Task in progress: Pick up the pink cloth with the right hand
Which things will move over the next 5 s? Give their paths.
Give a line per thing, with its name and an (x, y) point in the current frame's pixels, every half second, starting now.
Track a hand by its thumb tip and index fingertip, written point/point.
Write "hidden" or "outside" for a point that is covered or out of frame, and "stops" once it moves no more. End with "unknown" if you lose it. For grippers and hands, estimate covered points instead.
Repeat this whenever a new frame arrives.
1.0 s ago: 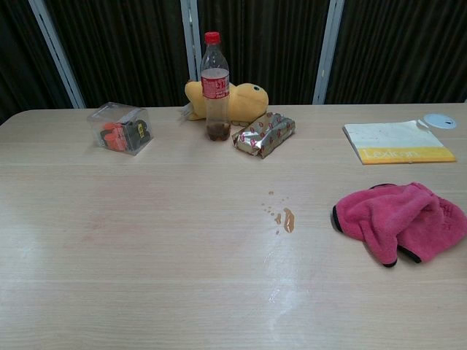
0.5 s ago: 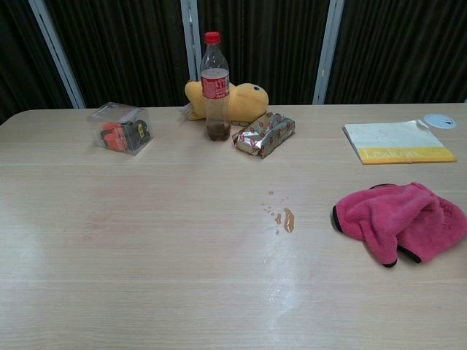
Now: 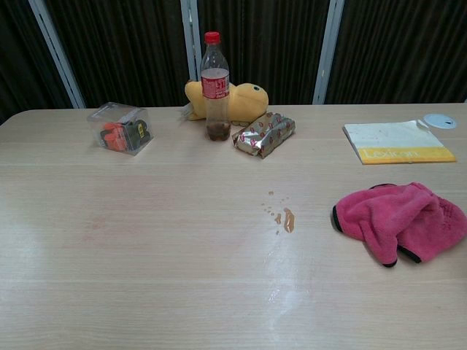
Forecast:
pink cloth: (400, 221) (400, 221) (400, 221) (400, 223) (401, 227) (371, 222) (327, 232) (281, 240) (298, 217) (348, 193) (397, 182)
right hand: outside outside (442, 233)/(408, 163) (420, 227)/(396, 180) (401, 216)/(382, 195) (363, 206)/(349, 187) (314, 216)/(301, 197) (264, 225)/(252, 205) (288, 202)/(278, 184) (344, 177)/(335, 160) (396, 165)/(386, 147)

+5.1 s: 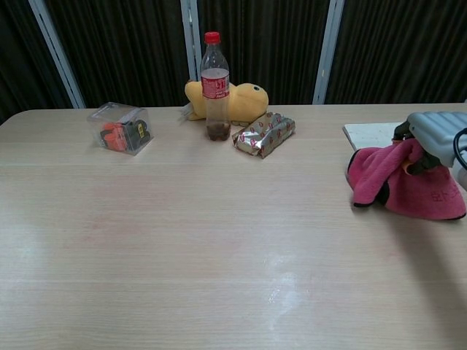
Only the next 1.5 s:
pink cloth: (405, 182) (352, 195) (399, 181) (382, 215)
right hand: (405, 165)/(395, 146) (346, 179)/(333, 159) (405, 164)/(389, 140) (425, 197)/(393, 133)

